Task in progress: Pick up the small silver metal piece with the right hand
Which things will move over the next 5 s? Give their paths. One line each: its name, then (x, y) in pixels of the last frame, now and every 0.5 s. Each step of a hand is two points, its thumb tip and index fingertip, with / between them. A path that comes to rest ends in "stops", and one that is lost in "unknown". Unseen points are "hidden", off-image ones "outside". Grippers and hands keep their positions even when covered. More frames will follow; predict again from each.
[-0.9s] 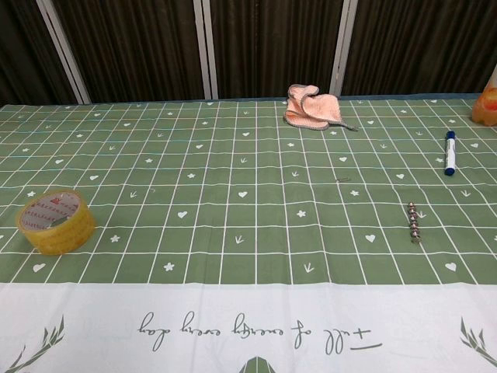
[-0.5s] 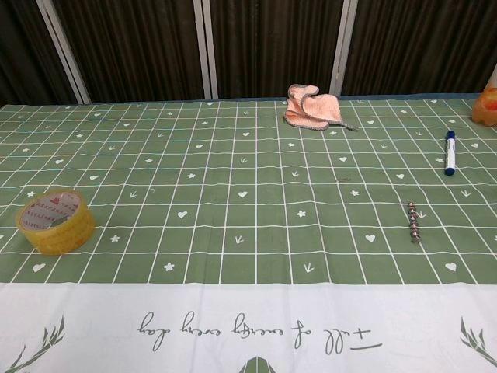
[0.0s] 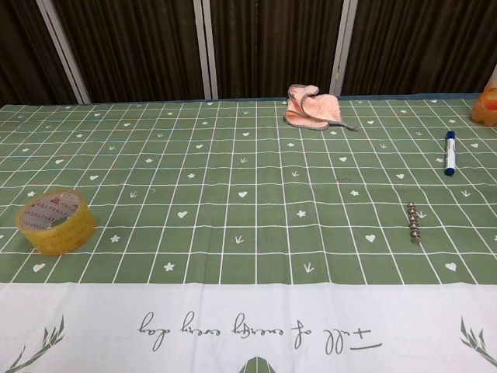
silver beaded metal stick: (414, 222) (414, 222) (414, 222) (414, 222) (414, 222) (413, 220) (413, 221) (413, 221) (415, 216) (420, 213) (424, 210)
right hand: outside outside outside (445, 222)/(456, 140) (424, 231)/(439, 154) (415, 232)/(431, 161) (405, 227)/(420, 155) (401, 234)/(416, 162) (414, 233)/(431, 163) (429, 226)/(444, 157) (436, 218)/(451, 151)

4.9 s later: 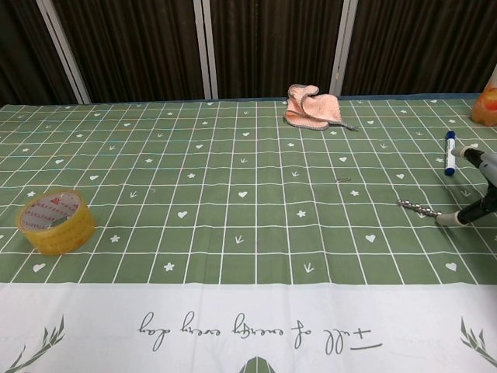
silver beaded metal stick: (424, 210) (425, 210) (424, 213) (424, 213) (420, 212) (418, 212) (417, 211) (417, 212) (409, 205) (394, 176) (371, 156)
right hand: (437, 220)/(452, 152) (432, 211)/(446, 145) (409, 200)/(417, 172) (408, 204)/(416, 185) (403, 204)/(410, 186) (397, 207)/(404, 191) (394, 209)/(401, 194) (393, 209)/(399, 198) (387, 197)/(392, 190) (383, 161)/(388, 155) (369, 139)/(375, 133)

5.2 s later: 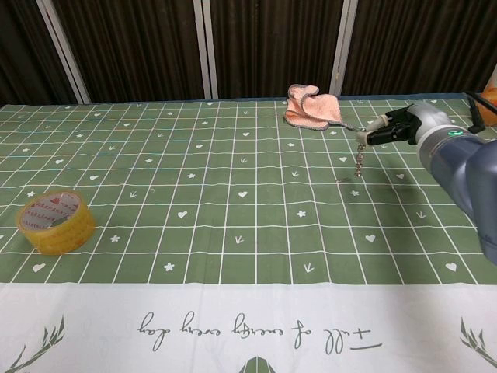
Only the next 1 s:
right hand: (359, 137)/(366, 131) (352, 133)/(359, 127) (347, 135)/(355, 129)

